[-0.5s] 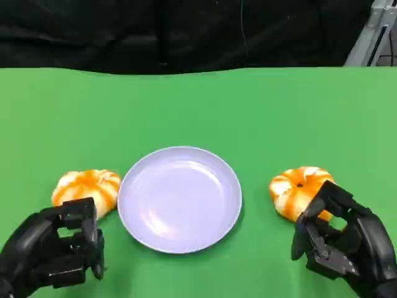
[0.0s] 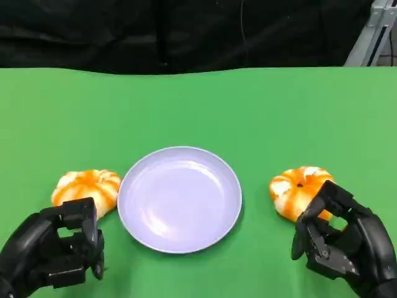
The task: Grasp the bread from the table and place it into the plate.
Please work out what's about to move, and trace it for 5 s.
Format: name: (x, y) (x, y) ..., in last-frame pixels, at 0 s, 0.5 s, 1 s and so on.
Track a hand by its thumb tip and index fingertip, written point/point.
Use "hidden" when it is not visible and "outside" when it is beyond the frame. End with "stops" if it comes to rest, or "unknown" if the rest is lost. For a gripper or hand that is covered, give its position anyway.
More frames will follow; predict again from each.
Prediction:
orange-striped round bread: (87, 196) (87, 196) (87, 196) (87, 196) (87, 196) (88, 195) (90, 194) (98, 188) (115, 174) (133, 161) (158, 174)
left black robot hand: (99, 235)/(92, 246) (99, 236)/(96, 215) (98, 237)/(100, 184) (94, 235)/(99, 167) (85, 230)/(93, 170) (78, 226)/(89, 173) (82, 223)/(94, 174) (90, 217)/(104, 170) (106, 203)/(121, 159) (123, 190)/(139, 147) (147, 203)/(164, 162)

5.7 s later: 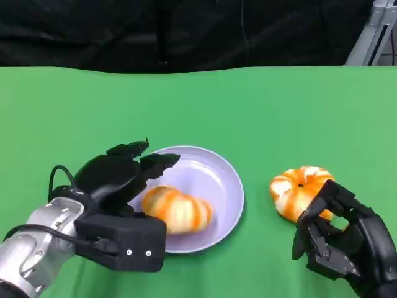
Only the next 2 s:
orange-striped round bread: (176, 210) (176, 215) (176, 219) stops
left black robot hand: (149, 217)/(179, 157) (145, 204)/(166, 155) (134, 204)/(144, 171) (111, 222)/(109, 215) (97, 232)/(88, 242)

